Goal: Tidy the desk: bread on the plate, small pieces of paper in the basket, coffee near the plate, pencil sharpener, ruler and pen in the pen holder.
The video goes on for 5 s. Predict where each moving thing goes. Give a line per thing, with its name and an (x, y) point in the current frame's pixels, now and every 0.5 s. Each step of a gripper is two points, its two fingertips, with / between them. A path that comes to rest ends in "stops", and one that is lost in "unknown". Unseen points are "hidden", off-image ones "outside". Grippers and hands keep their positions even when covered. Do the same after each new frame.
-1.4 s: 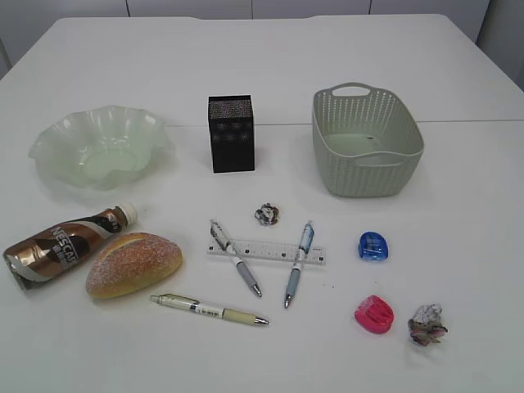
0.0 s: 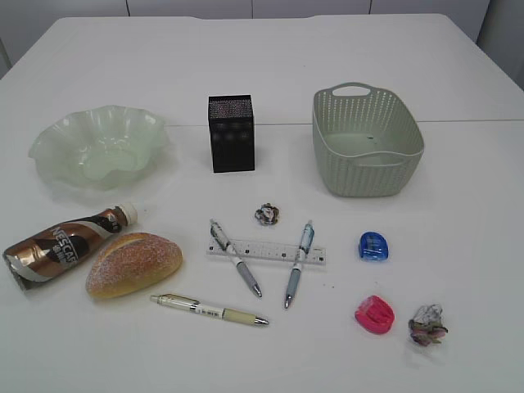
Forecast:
bread roll: (133, 264) (133, 264) (133, 264) (133, 264) (133, 264) (133, 264) (133, 264) (133, 264) (133, 264) (146, 253) (164, 235)
robot's left gripper: outside outside outside/(6, 106) (69, 176)/(110, 201) (92, 197)/(127, 224) (96, 199)/(134, 230) (109, 224)/(143, 255) (115, 245)/(146, 277) (124, 250)/(151, 281) (126, 259)/(141, 275) (138, 236)/(155, 249)

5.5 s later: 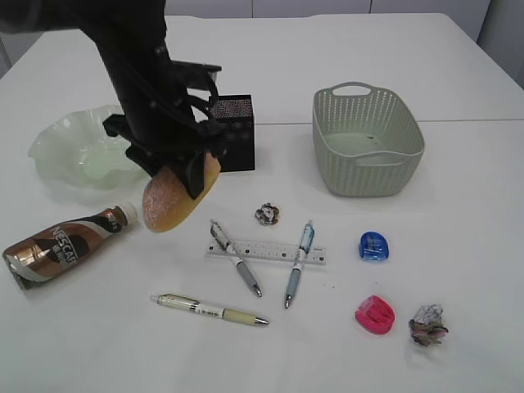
bread roll: (181, 191) (124, 124) (86, 100) (105, 129) (103, 136) (102, 138) (108, 148) (111, 151) stops
robot's left gripper: (177, 187)/(198, 192) (123, 119)/(145, 121) (87, 96)/(108, 95) (106, 124)/(125, 123) (103, 129)/(124, 129) (100, 129)/(121, 129) (84, 134)/(126, 135) (78, 129)/(120, 131) (64, 102)/(107, 101) (15, 29)/(63, 23) outside

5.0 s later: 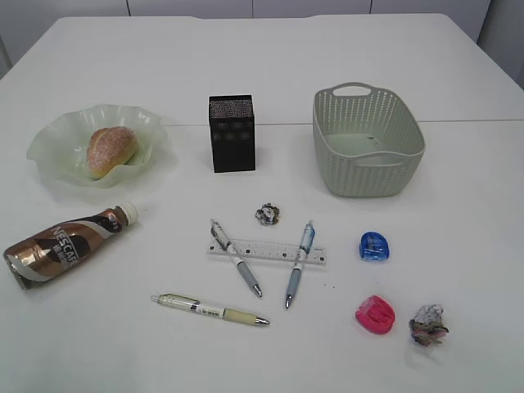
large crumpled paper ball: (427, 325) (427, 325) (427, 325) (427, 325) (427, 325) (427, 325) (427, 325) (425, 314) (411, 244) (396, 128) (378, 101)
robot's right gripper: outside (504, 290)/outside (438, 312)/(483, 311) (410, 310)/(452, 312) (416, 332)/(457, 331) (411, 340)/(451, 339) (410, 342)/(448, 341) (427, 335)/(430, 335) (422, 271)/(423, 271) (402, 124)/(403, 124) (380, 101)/(380, 101)

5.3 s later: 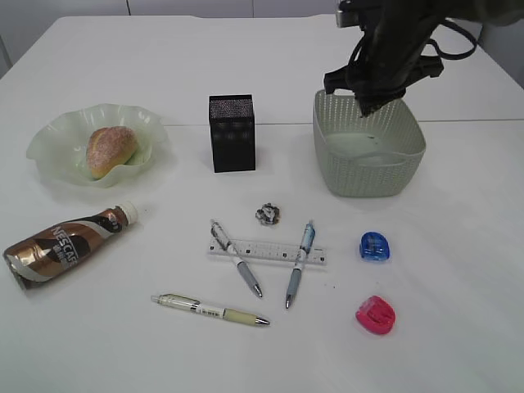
robot's right gripper: (364, 109)/(371, 108) (345, 116)/(384, 111) (309, 94)/(344, 96) (231, 120)/(268, 116) (243, 168)/(276, 159) (249, 206)/(280, 195) (255, 215)/(285, 204) (258, 227)/(287, 215) (264, 223)/(279, 217) (270, 216)/(270, 216) (251, 190)/(251, 190)

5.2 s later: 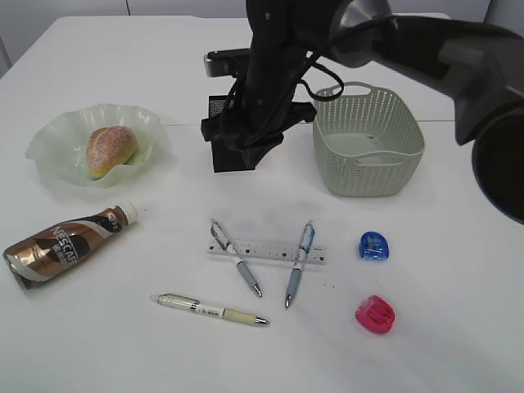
robot's left gripper: outside outside outside outside outside outside outside/(20, 177) (29, 174)/(62, 197) (33, 163)/(66, 188) (49, 181)/(82, 204) (67, 213)/(96, 235)
robot's right gripper: (250, 160)/(250, 160) (307, 112)/(307, 112) (392, 97)/(392, 97) (373, 98)/(385, 99) (353, 98)/(393, 100) (373, 70)/(418, 72) (395, 85)/(445, 88) (397, 79)/(447, 83) stops

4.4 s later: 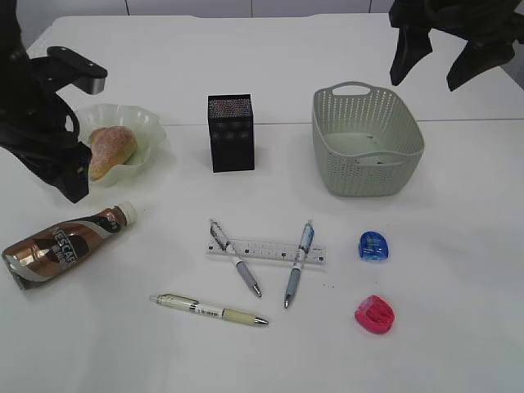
brown Nescafe coffee bottle: (67, 245) (67, 245) (67, 245) (67, 245) (67, 245) (67, 245) (65, 246) (70, 238) (56, 213) (34, 195) (18, 176)
robot's left gripper: (43, 168)/(76, 192) (62, 202)/(92, 225) (81, 218)/(108, 240) (79, 222)/(104, 244) (75, 226)/(99, 248) (76, 233)/(99, 255) (81, 240)/(96, 253) (100, 242)/(116, 248) (67, 211)/(88, 212) (42, 176)/(64, 177) (20, 172)/(44, 171)

